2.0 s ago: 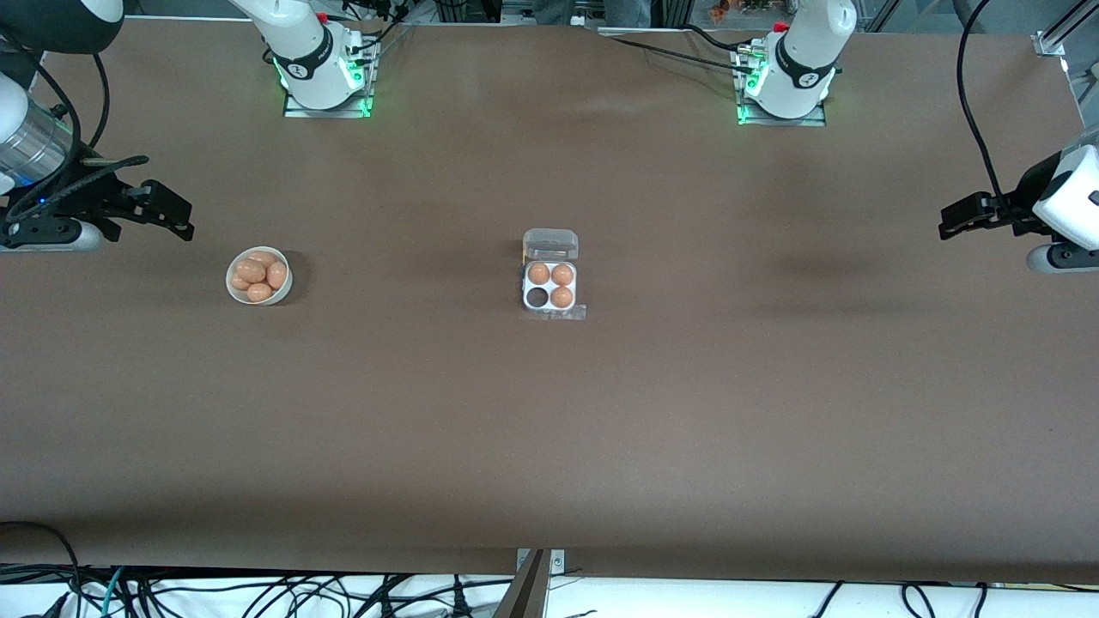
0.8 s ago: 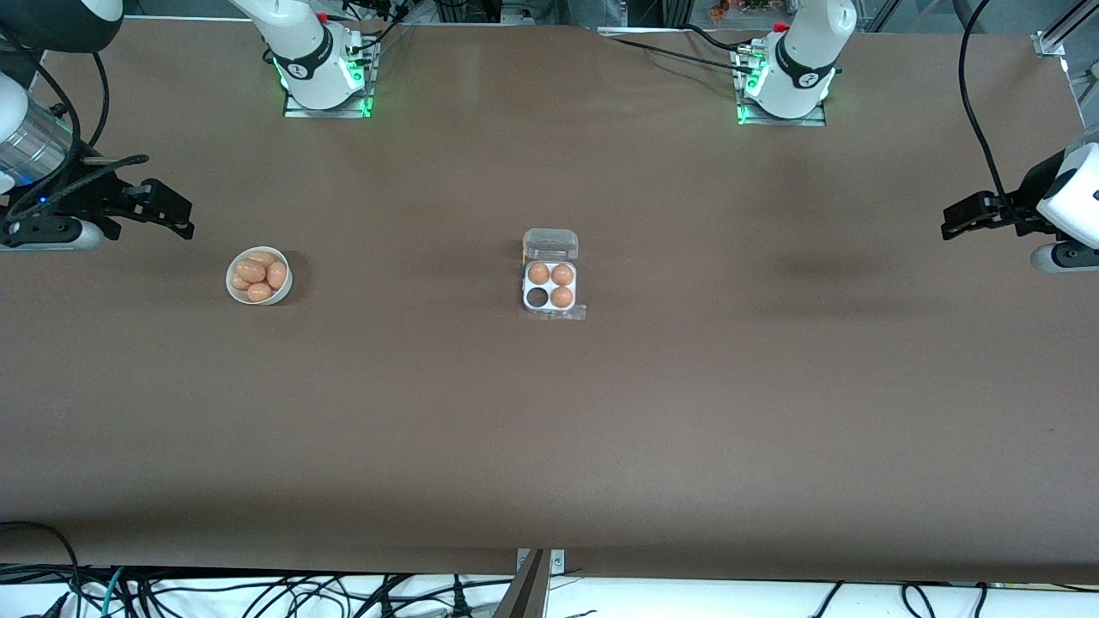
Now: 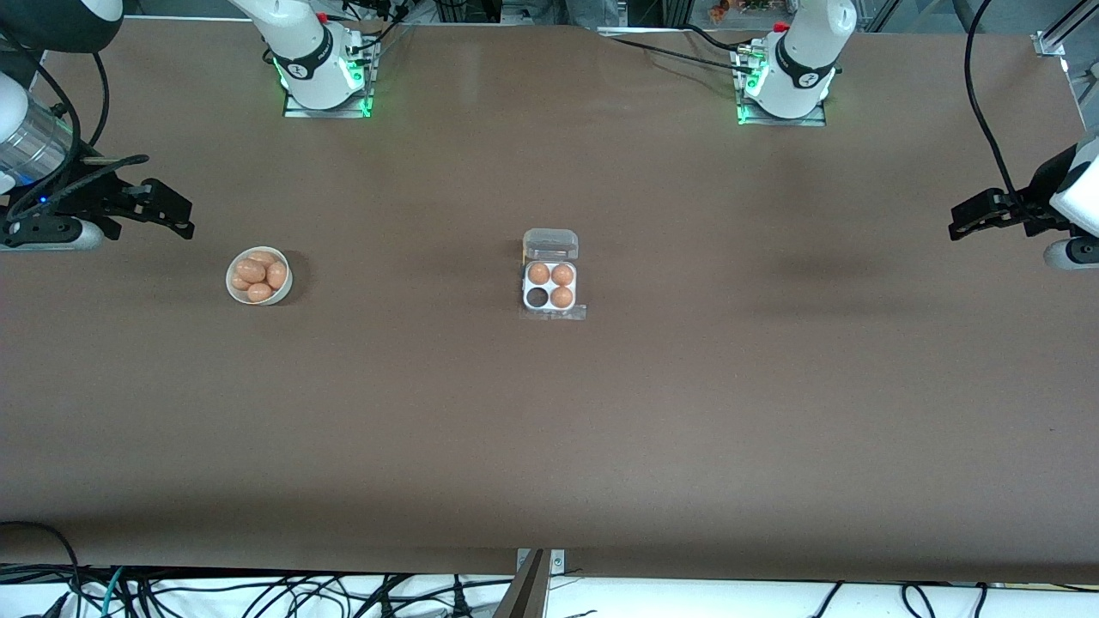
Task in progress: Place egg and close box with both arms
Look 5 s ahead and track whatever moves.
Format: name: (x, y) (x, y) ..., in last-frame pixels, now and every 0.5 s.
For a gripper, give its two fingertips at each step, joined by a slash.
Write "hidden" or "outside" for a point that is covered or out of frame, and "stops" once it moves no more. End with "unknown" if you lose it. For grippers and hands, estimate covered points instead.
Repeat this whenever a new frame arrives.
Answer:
robot's right gripper: (121, 234)/(188, 233) (121, 234)/(188, 233) (122, 234)/(189, 233) (151, 248)/(212, 248) (180, 283)/(235, 284) (214, 286)/(262, 286) (220, 275)/(265, 273) (223, 271)/(267, 268) (230, 271)/(268, 269) (237, 272)/(264, 270) (240, 272)/(262, 270)

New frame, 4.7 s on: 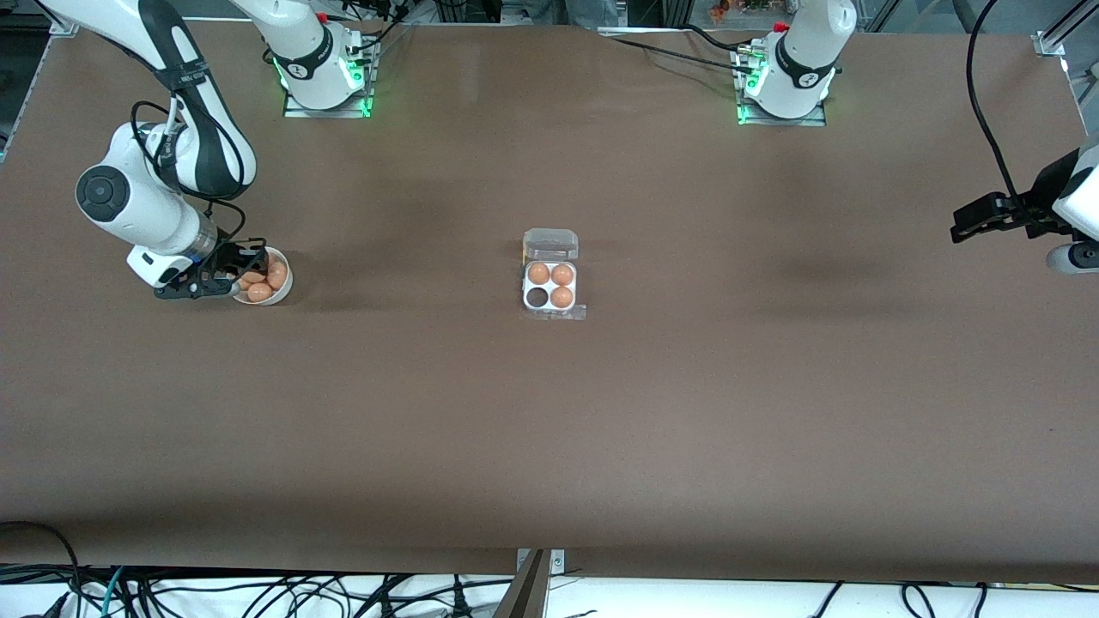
brown egg: (251, 271) (251, 271) (251, 271) (272, 276) (324, 286) (423, 280) (498, 281) (531, 282) (536, 287) stops
robot's right gripper: (239, 272)/(262, 270) (240, 272)/(262, 270) (241, 273)/(265, 270) (247, 276)/(271, 272) (309, 283)/(334, 282) (411, 272)/(436, 277) (496, 274)/(519, 280) (522, 275)/(545, 281) (526, 279)/(549, 285) (527, 284)/(551, 291) (518, 289)/(562, 300)

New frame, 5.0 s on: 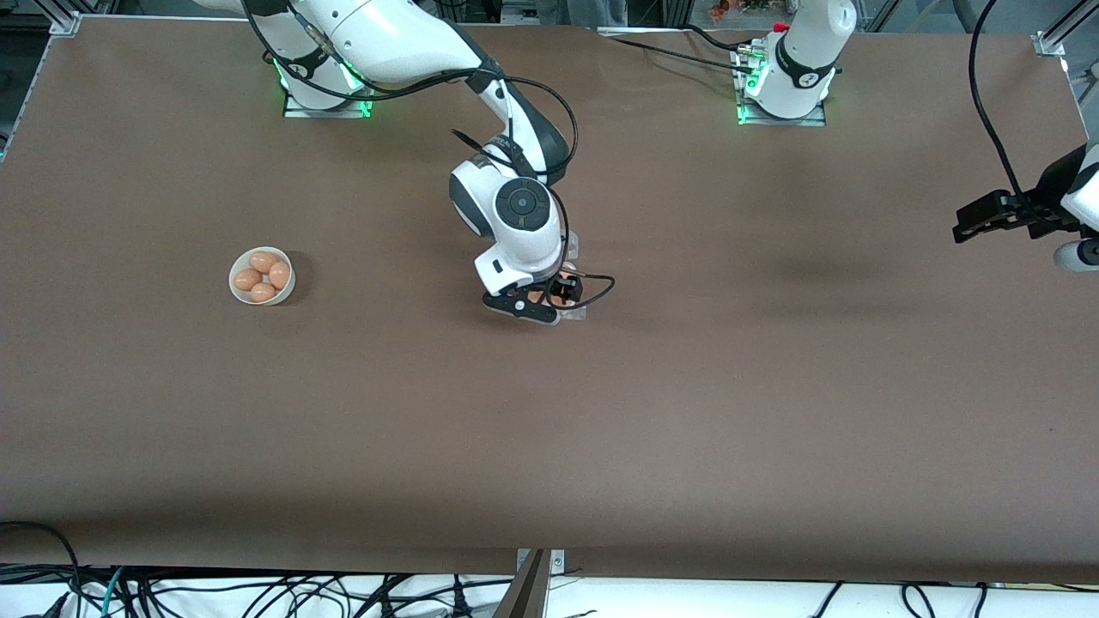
robot's left gripper: (959, 235)/(1028, 231) (951, 235)/(1017, 232) (848, 213)/(860, 214) (746, 190)/(751, 191) (656, 190)/(658, 191) (599, 199)/(601, 199) (568, 214)/(570, 214) (560, 215)/(562, 215) (561, 240)/(562, 240) (580, 271)/(583, 271) (654, 335)/(683, 327)
robot's right gripper: (519, 287)/(563, 299) (508, 300)/(553, 309) (440, 323)/(489, 329) (320, 348)/(373, 350) (250, 342)/(308, 345) (156, 250)/(218, 257) (127, 231)/(191, 237) (118, 240)/(185, 245) stops

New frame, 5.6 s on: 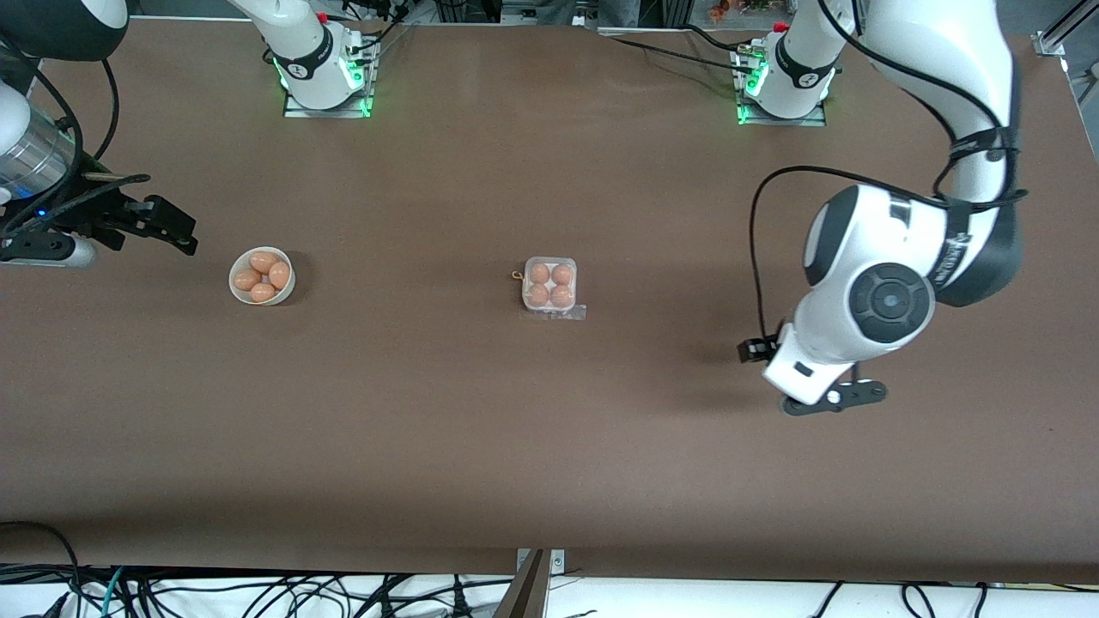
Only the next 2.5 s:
robot's left gripper: (754, 355)/(804, 346) (884, 351)/(949, 340) (967, 298)/(1032, 289) (932, 273)/(995, 267) (918, 288)/(978, 282) (913, 285)/(975, 281)

